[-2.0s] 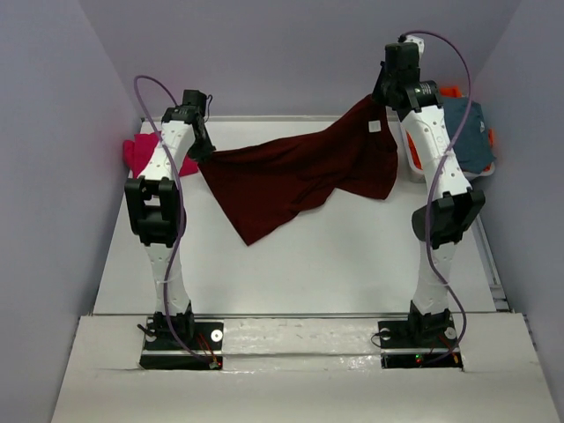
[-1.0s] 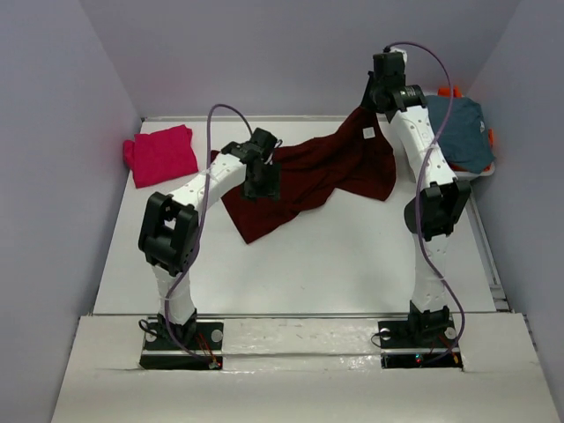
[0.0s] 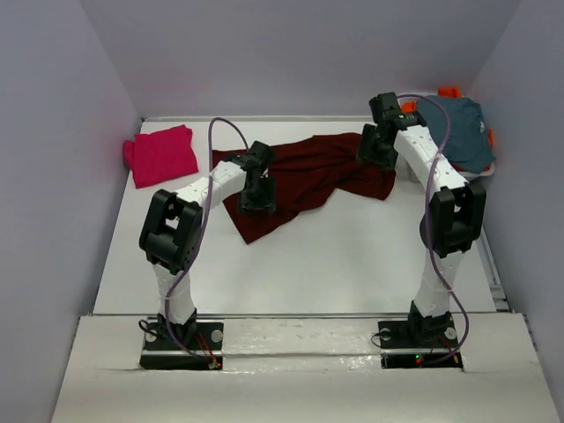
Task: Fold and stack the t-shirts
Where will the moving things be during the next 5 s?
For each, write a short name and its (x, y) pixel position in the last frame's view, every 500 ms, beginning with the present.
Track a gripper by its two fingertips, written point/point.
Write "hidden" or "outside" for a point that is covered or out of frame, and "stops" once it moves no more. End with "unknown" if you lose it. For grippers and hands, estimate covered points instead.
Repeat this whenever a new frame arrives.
robot's left gripper: (253, 215)/(271, 214) (253, 215)/(271, 215) (252, 214)/(269, 213) (252, 216)/(269, 215) (252, 216)/(269, 215) (249, 219)/(262, 219) (237, 216)/(254, 215) (230, 224)/(247, 222) (243, 222)/(244, 222) (235, 215)/(235, 215) (218, 204)/(218, 204)
robot's right gripper: (363, 164)/(381, 168) (359, 185)/(377, 189) (355, 190)/(371, 193) (359, 192)/(365, 193) (361, 193)/(362, 193) (366, 200)/(366, 200) (369, 206)/(369, 206) (371, 210)/(371, 210) (373, 210)/(373, 210) (375, 211)/(375, 211) (382, 219)/(382, 219)

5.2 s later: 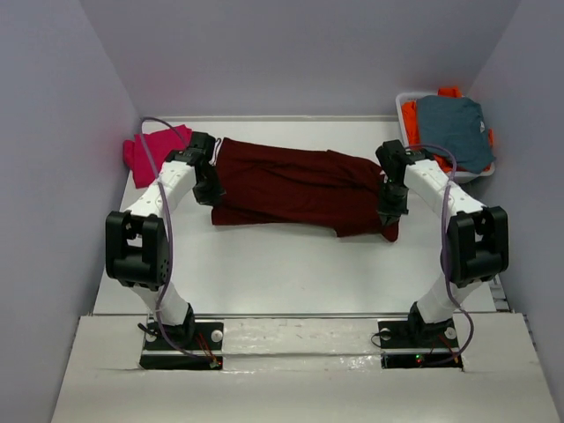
dark red t-shirt: (303, 188) (305, 208) (305, 205) (304, 200) (303, 195) (302, 187) stops
robot's left gripper: (216, 204)/(216, 204) (216, 233)/(216, 233) (211, 231)/(211, 231) (211, 217)/(211, 217) (214, 209)/(214, 209) (217, 207)/(217, 207) stops
robot's right gripper: (386, 225)/(386, 225) (387, 250)/(387, 250) (387, 236)/(387, 236) (392, 212)/(392, 212) (374, 208)/(374, 208) (371, 179)/(377, 180) (362, 196)/(382, 200) (354, 207)/(372, 210) (344, 218)/(359, 221) (340, 222)/(352, 224) (344, 223)/(344, 223)

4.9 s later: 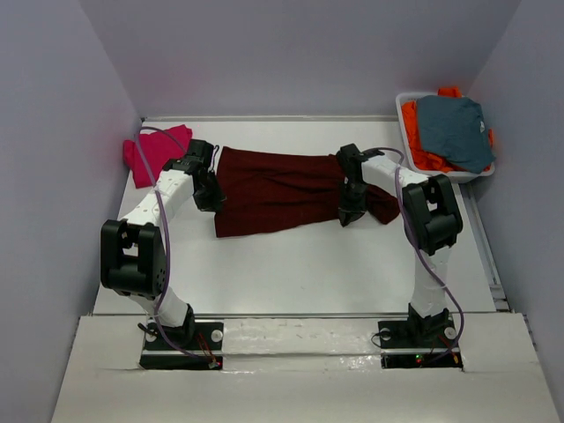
dark red t-shirt: (301, 189) (301, 189) (305, 194) (309, 212) (312, 225) (311, 227) (311, 233) stops
robot's left gripper: (219, 209)/(219, 209) (219, 210)/(219, 210) (221, 214)/(221, 214) (223, 220)/(223, 220) (226, 246)/(226, 246) (220, 261)/(220, 261) (209, 264)/(227, 259) (239, 206)/(252, 203) (251, 195)/(259, 192) (255, 203)/(255, 203) (255, 203)/(255, 203)
robot's right gripper: (343, 223)/(346, 224) (347, 217)/(347, 217) (353, 222)/(353, 222) (363, 267)/(363, 267) (365, 286)/(365, 286) (361, 292)/(362, 292) (347, 280)/(367, 287) (339, 221)/(358, 229) (342, 202)/(358, 211) (344, 194)/(361, 201) (383, 189)/(401, 197)

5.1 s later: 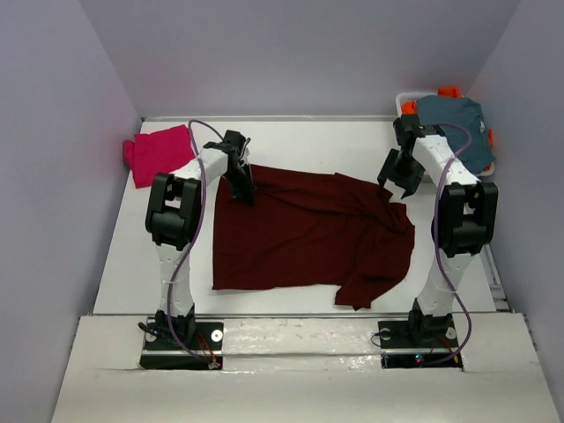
dark red t-shirt: (311, 234) (311, 234) (311, 234) (311, 234) (312, 232) (308, 232) (305, 232) (305, 229) (305, 224) (306, 219) (305, 218)
robot's left gripper: (255, 203)/(255, 203) (255, 205)/(255, 205) (255, 205)/(255, 205) (255, 205)/(255, 205) (254, 205)/(254, 205) (238, 205)/(238, 205) (229, 208)/(229, 208) (233, 169)/(233, 169) (238, 167)/(238, 167) (240, 166)/(240, 166) (227, 163)/(227, 163)
robot's right gripper: (385, 190)/(403, 198) (387, 198)/(399, 203) (387, 203)/(391, 204) (388, 181)/(388, 181) (385, 162)/(385, 162) (385, 165)/(385, 165) (385, 163)/(385, 163) (378, 146)/(378, 146) (374, 137)/(374, 137) (372, 126)/(372, 126) (371, 130)/(372, 130)

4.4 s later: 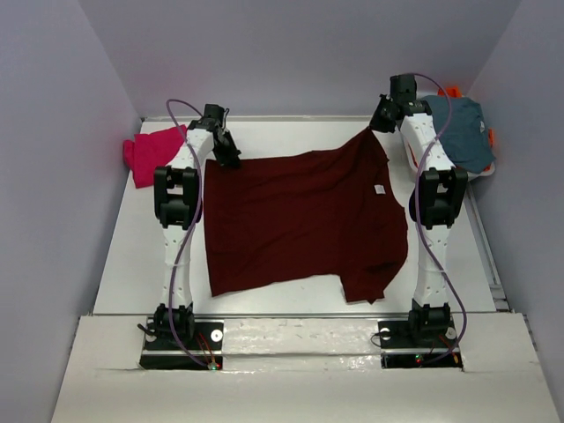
dark red t-shirt: (306, 219) (305, 218) (304, 217) (304, 217) (304, 217) (304, 217) (304, 217) (304, 217) (299, 224) (299, 235) (298, 234)
robot's left gripper: (240, 166)/(240, 166) (230, 164)/(230, 164) (224, 162)/(224, 162) (232, 162)/(232, 162) (244, 201)/(244, 201) (233, 228)/(233, 228) (228, 236)/(228, 236) (224, 237)/(237, 234) (223, 238)/(236, 235) (218, 255)/(231, 253) (218, 233)/(231, 231)
robot's right gripper: (372, 127)/(372, 127) (371, 129)/(371, 129) (363, 127)/(381, 136) (364, 154)/(383, 164) (358, 187)/(379, 196) (363, 216)/(385, 223) (363, 231)/(386, 237) (363, 232)/(385, 239) (353, 248)/(375, 257) (353, 269)/(377, 282) (354, 235)/(379, 248)

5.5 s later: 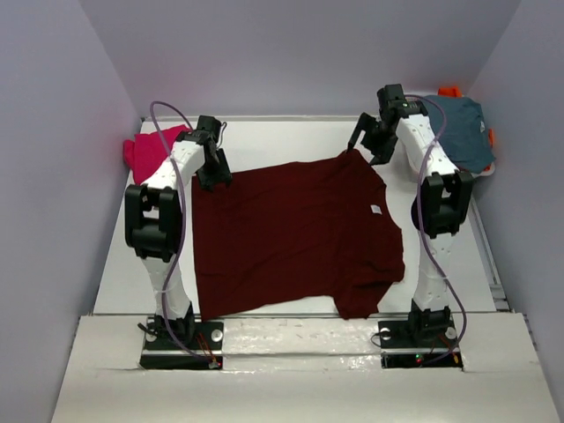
robot's right gripper: (349, 152)/(369, 164) (357, 144)/(375, 156) (353, 146)/(370, 157) (350, 146)/(363, 156) (350, 156)/(350, 156) (357, 161)/(357, 161) (359, 151)/(359, 151) (349, 192)/(349, 192) (346, 220)/(359, 225) (350, 210)/(364, 214) (349, 192)/(361, 196)

